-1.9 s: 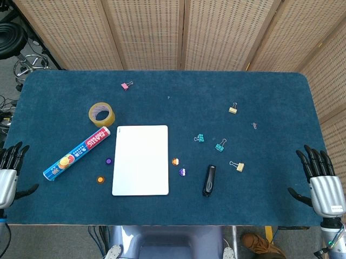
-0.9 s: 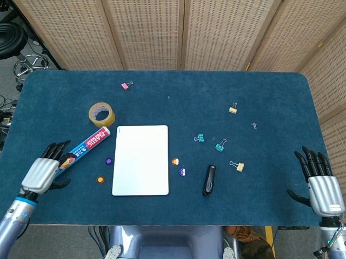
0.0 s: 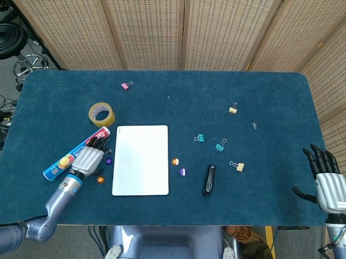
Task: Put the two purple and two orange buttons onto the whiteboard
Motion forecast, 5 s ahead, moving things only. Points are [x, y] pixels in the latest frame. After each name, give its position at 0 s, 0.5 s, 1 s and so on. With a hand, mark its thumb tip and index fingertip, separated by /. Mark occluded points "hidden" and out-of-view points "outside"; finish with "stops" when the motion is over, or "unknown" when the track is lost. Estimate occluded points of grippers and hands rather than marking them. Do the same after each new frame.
purple button: [109, 161] [109, 161] [109, 161] [109, 161] [108, 160] [109, 159] [118, 157] [126, 157] [130, 158] stops
left hand: [102, 171]/[110, 151] [105, 169]/[113, 151] [104, 168]/[111, 154] [105, 167]/[110, 155] [106, 165]/[110, 156] [106, 163]/[111, 154] [114, 162]/[120, 152] [123, 161]/[129, 151] [127, 164]/[133, 149] [121, 165]/[128, 148] [86, 173]/[88, 143]
right hand: [294, 188]/[303, 149] [294, 187]/[304, 149] [294, 187]/[305, 149] [295, 187]/[305, 149] [295, 188]/[305, 149] [295, 188]/[305, 149] [295, 188]/[306, 149] [296, 187]/[308, 149] [297, 187]/[309, 148] [296, 188]/[307, 149] [279, 188]/[284, 149]

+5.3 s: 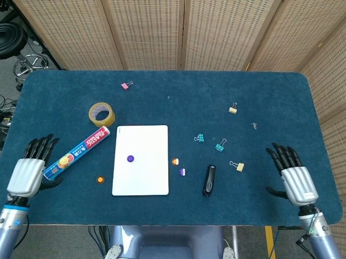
left hand: [62, 179]/[58, 139] [49, 185]/[38, 144] [47, 186]/[35, 144] [46, 185]/[34, 143] stops
right hand: [267, 188]/[267, 149] [215, 185]/[203, 155] [188, 174]/[179, 152] [182, 169]/[175, 149] [179, 169]/[173, 151] [178, 168]/[173, 154] [178, 167]/[174, 156] [177, 167]/[174, 156] stops

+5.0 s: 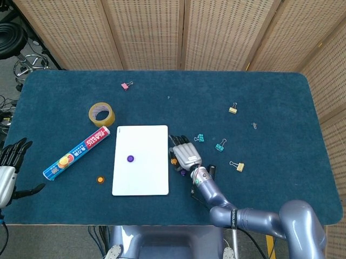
orange button: [174, 161] [161, 170] [154, 184] [152, 185] stops
right hand: [176, 166]/[172, 156] [162, 175]/[158, 165] [155, 190]/[150, 179] [153, 190]/[148, 181] [151, 189]/[145, 177] [158, 184]/[149, 167] [178, 181]/[168, 161] [187, 181]/[178, 161] [185, 179]/[180, 164] [185, 178]/[181, 166] [184, 178]/[180, 167]

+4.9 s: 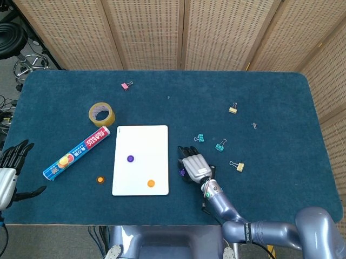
purple button: [183, 172] [183, 172] [182, 172] [178, 170] [160, 162] [152, 159] [151, 158] [153, 157] stops
left hand: [45, 187]/[34, 144] [45, 187]/[33, 144] [45, 187]/[33, 144] [45, 187]/[33, 144] [43, 186]/[29, 144] [40, 183]/[25, 141] [38, 183]/[22, 140] [37, 183]/[21, 140] [38, 183]/[23, 141] [45, 187]/[34, 144] [63, 192]/[62, 153]
right hand: [184, 178]/[181, 167] [184, 177]/[180, 167] [183, 177]/[180, 167] [180, 175]/[176, 165] [162, 167]/[157, 158] [154, 165]/[150, 155] [151, 163]/[148, 154] [154, 163]/[150, 152] [157, 161]/[151, 147] [180, 161]/[171, 137] [231, 170]/[224, 133]

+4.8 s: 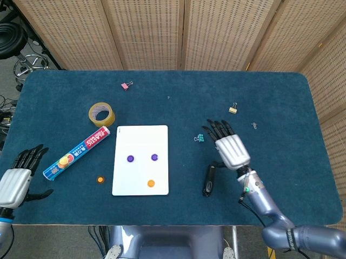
left hand: [52, 190]/[48, 148] [78, 195]/[85, 161] [91, 191]/[99, 167] [95, 190]/[101, 172] [98, 187]/[103, 171] [98, 186]/[102, 172] [98, 186]/[102, 174] [98, 186]/[102, 174] [98, 186]/[101, 176] [98, 185]/[101, 175] [103, 183]/[106, 172]
right hand: [212, 163]/[203, 127] [258, 179]/[256, 141] [277, 192]/[282, 153] [281, 194]/[288, 155] stops

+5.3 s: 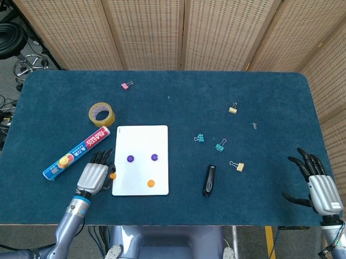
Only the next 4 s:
orange button: [112, 176] [129, 180] [129, 183] [128, 183] stops
left hand: [110, 181]/[114, 170] [126, 185]/[131, 175] [127, 187]/[132, 178] [126, 188]/[130, 179] [125, 188]/[129, 179] [124, 188]/[130, 172] [119, 185]/[127, 160] [106, 186]/[112, 151] [63, 189]/[58, 150]

